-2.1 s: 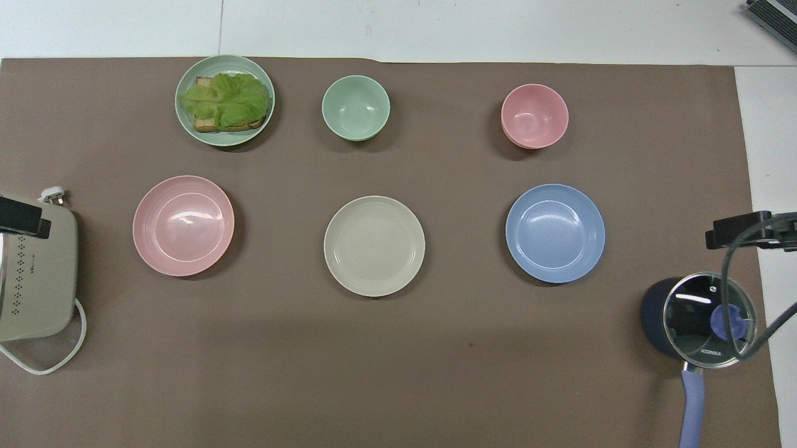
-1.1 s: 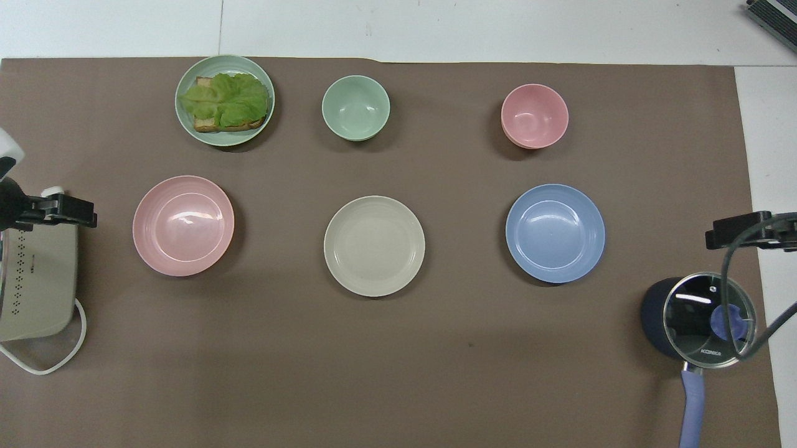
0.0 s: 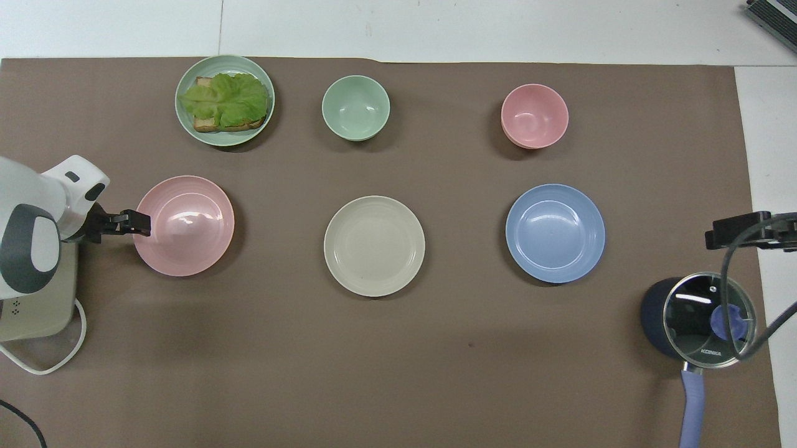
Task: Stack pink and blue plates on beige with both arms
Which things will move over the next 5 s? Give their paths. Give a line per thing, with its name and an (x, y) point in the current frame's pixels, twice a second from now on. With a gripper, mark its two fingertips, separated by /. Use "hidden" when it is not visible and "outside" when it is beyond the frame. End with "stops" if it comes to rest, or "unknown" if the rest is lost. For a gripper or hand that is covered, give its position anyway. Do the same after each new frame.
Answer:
pink plate: (183, 225) (186, 229) (191, 235) (221, 216) (324, 229) (365, 245) (378, 253) (376, 249) stops
robot's left gripper: (149, 235)/(103, 243) (141, 244)/(124, 247) (136, 239)/(134, 240) (182, 226)/(180, 227) (276, 235)/(274, 236) (321, 254)/(319, 254) (329, 264)/(327, 264) (342, 253)/(315, 261) (295, 226)/(251, 239) (140, 197)/(85, 206) (81, 183)/(10, 184)
robot's right gripper: (785, 242)/(713, 240) (785, 243)/(713, 240) (785, 243)/(713, 240) (786, 243)/(713, 240) (790, 248)/(720, 242) (739, 238)/(681, 238) (671, 227)/(623, 228) (631, 222)/(588, 226) (618, 231)/(579, 235) (599, 237)/(588, 238) (599, 232)/(597, 232)

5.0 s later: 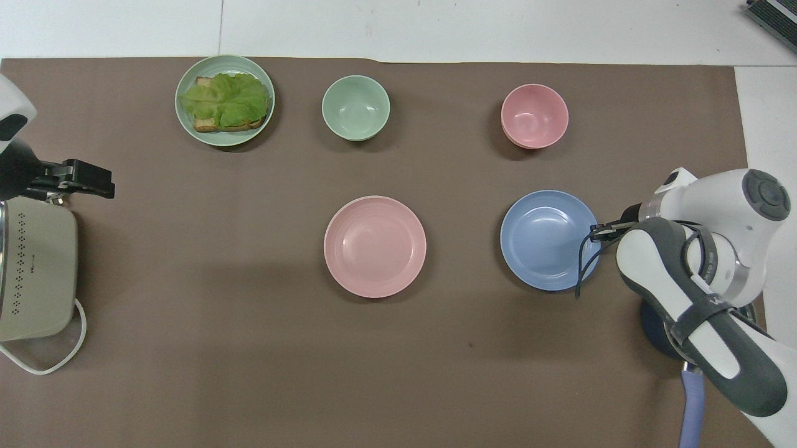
blue plate: (550, 240) (557, 236) (580, 248) (521, 263) (489, 262) (412, 256) (386, 259) (382, 258) (376, 245) stops
robot's left gripper: (83, 184)/(12, 184) (61, 187)/outside (55, 188)/outside stops
robot's right gripper: (598, 234)/(596, 234) (626, 235)/(624, 235) (658, 249)/(656, 249) (584, 266)/(581, 266) (516, 259)/(513, 259) (462, 254)/(460, 254) (436, 258)/(434, 258) (431, 253)/(429, 253) (434, 251)/(422, 250) (465, 229)/(420, 229) (554, 203)/(502, 202)

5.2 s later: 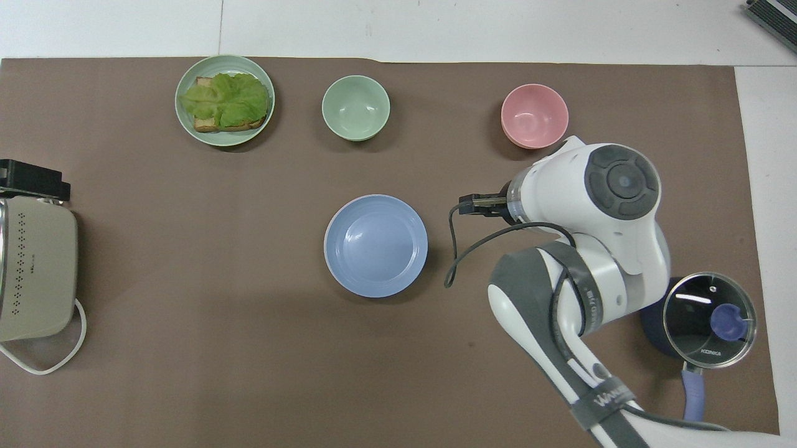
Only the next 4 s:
robot's right gripper: (584, 198)/(529, 195) (657, 199)/(595, 194) (730, 199)/(661, 193) (785, 210)/(713, 207) (784, 224)/(713, 223) (782, 226)/(712, 229) (790, 226)/(717, 229) stops

